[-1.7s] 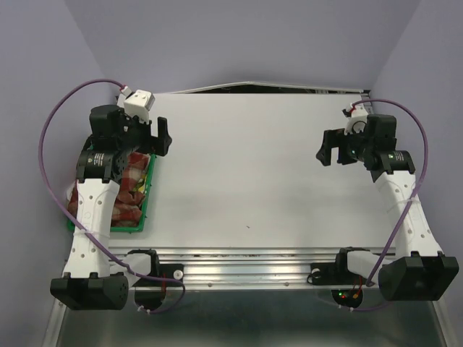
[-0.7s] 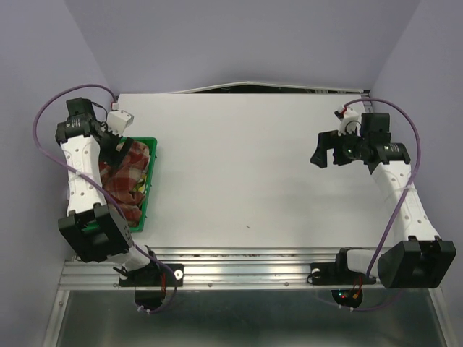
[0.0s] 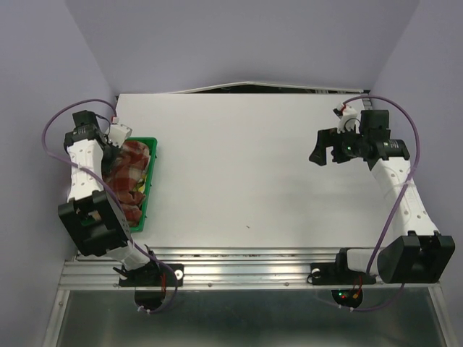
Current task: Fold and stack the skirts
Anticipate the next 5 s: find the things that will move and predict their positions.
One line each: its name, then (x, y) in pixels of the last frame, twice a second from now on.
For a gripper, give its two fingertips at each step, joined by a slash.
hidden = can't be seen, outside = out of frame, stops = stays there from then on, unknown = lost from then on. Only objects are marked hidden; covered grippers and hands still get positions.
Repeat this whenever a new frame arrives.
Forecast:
red plaid skirt: (116, 184) (111, 171) (106, 159) (112, 116) (248, 134) (255, 152) (251, 168) (251, 180) (250, 180) (251, 178) (248, 158)
robot's left gripper: (103, 170)/(107, 172) (70, 126)/(70, 126) (45, 97)/(45, 97) (95, 32)/(95, 32) (225, 65)/(225, 65) (213, 119)/(215, 119) (231, 177)/(231, 177) (219, 157)/(221, 182) (183, 138)/(200, 149) (194, 163)/(209, 165) (207, 148)/(207, 148)
robot's right gripper: (310, 157)/(331, 152) (310, 155)/(330, 150) (309, 150)/(330, 145) (307, 142)/(326, 138) (306, 141)/(326, 137) (302, 150)/(320, 149) (293, 143)/(308, 146) (281, 135)/(293, 137) (249, 128)/(262, 127) (254, 147)/(254, 147) (266, 108)/(266, 108)

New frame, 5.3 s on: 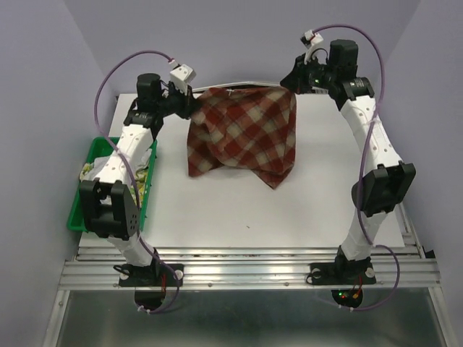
red plaid skirt: (244, 132) (245, 150) (250, 168) (250, 171) (250, 170) (242, 163) (242, 163) (240, 156) (237, 113) (243, 79) (244, 93)
robot's left gripper: (199, 104)/(199, 104) (195, 174)/(202, 197) (211, 164)/(213, 180) (223, 184)/(219, 200) (219, 181)/(219, 181) (201, 159)/(201, 159) (203, 163)/(203, 163) (197, 161)/(197, 161) (188, 63)/(188, 63) (183, 34)/(183, 34) (188, 81)/(188, 81)
robot's right gripper: (284, 80)/(284, 80) (286, 168)/(297, 149) (301, 196)/(310, 180) (307, 211)/(313, 196) (307, 209)/(312, 189) (300, 200)/(302, 180) (280, 216)/(279, 197) (277, 184)/(277, 184) (294, 67)/(294, 67) (296, 22)/(296, 21) (293, 76)/(293, 76)

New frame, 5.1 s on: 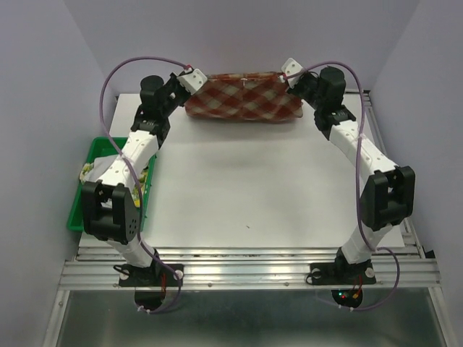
red plaid skirt: (244, 98) (247, 93) (244, 78) (242, 67) (242, 122) (248, 149) (248, 160) (249, 159) stops
robot's left gripper: (188, 78)/(188, 78) (184, 55)/(184, 55) (189, 30)/(189, 30) (185, 33)/(185, 33) (193, 136)/(193, 136) (200, 180)/(200, 193) (201, 148)/(204, 162) (200, 144)/(203, 146) (226, 189)/(226, 190) (234, 145)/(238, 155) (182, 178)/(182, 189)
robot's right gripper: (295, 72)/(295, 72) (303, 43)/(303, 42) (296, 25)/(296, 25) (296, 33)/(297, 33) (289, 131)/(289, 131) (299, 197)/(298, 176) (300, 173)/(308, 153) (287, 174)/(297, 169) (287, 143)/(297, 136) (290, 140)/(302, 127) (275, 221)/(276, 205)

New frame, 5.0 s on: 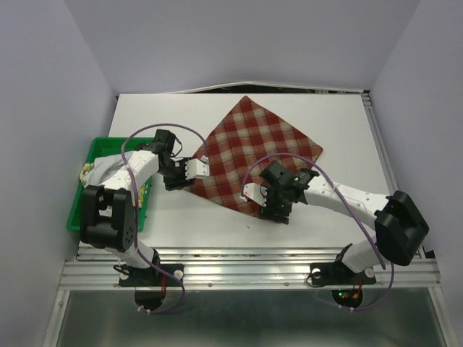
red plaid skirt: (251, 157) (251, 157) (251, 157) (246, 161) (240, 156) (237, 154) (240, 151) (242, 153) (242, 156) (247, 171) (247, 173)
robot's left gripper: (182, 178)/(182, 189) (182, 178)/(180, 188) (179, 185)/(179, 185) (170, 178)/(170, 178) (168, 117)/(168, 117) (195, 99)/(195, 99) (215, 96)/(215, 96) (200, 96)/(215, 111) (195, 143)/(202, 146) (205, 144)/(213, 148) (212, 142)/(221, 145)
robot's right gripper: (275, 222)/(276, 205) (277, 225)/(278, 213) (276, 215)/(276, 215) (269, 219)/(269, 219) (266, 202)/(266, 202) (281, 180)/(281, 180) (288, 177)/(290, 175) (286, 160)/(294, 156) (282, 170)/(286, 170) (279, 198)/(283, 201) (285, 192)/(287, 193)

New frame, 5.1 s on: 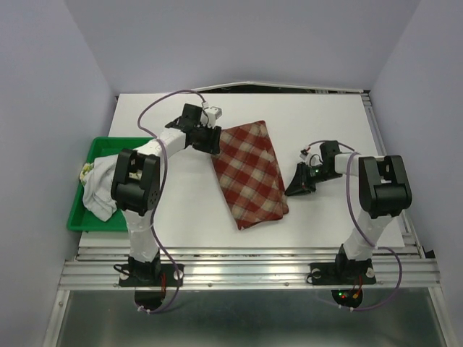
red plaid skirt: (247, 173) (245, 167) (236, 168) stops
robot's left gripper: (211, 148)/(220, 151) (219, 129)/(223, 130) (193, 110)/(212, 124) (222, 178)/(229, 200) (228, 179)/(235, 201) (231, 187)/(236, 210) (233, 191)/(236, 213) (233, 191)/(237, 214) (234, 192)/(237, 215) (234, 192)/(237, 215) (240, 192)/(243, 216)
robot's right gripper: (285, 193)/(286, 194) (260, 206)/(260, 206) (260, 174)/(268, 178) (279, 141)/(288, 143) (277, 133)/(286, 134) (275, 136)/(284, 137) (275, 131)/(284, 131) (274, 136)/(280, 136) (279, 135)/(279, 135) (281, 127)/(281, 127) (276, 131)/(289, 129)

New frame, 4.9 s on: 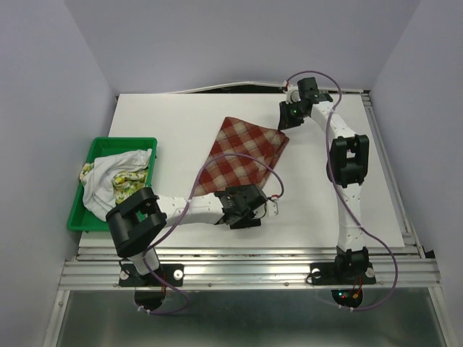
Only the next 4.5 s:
red plaid skirt: (238, 169) (238, 169) (238, 167) (238, 165) (239, 163) (240, 163) (242, 165) (246, 174) (248, 187) (245, 194)
robot's left gripper: (235, 194)/(238, 217) (240, 163)/(248, 185) (207, 191)/(207, 209) (214, 205)/(211, 219) (216, 196)/(213, 215) (218, 198)/(215, 215) (221, 200)/(221, 201) (222, 222)/(222, 222) (238, 216)/(238, 216) (240, 196)/(240, 197)
robot's right gripper: (279, 129)/(283, 128) (270, 124)/(286, 124) (257, 160)/(266, 160) (258, 155)/(268, 154) (260, 154)/(270, 152) (260, 154)/(270, 152) (260, 153)/(270, 152) (255, 129)/(269, 125) (249, 148)/(254, 146) (244, 170)/(245, 169)

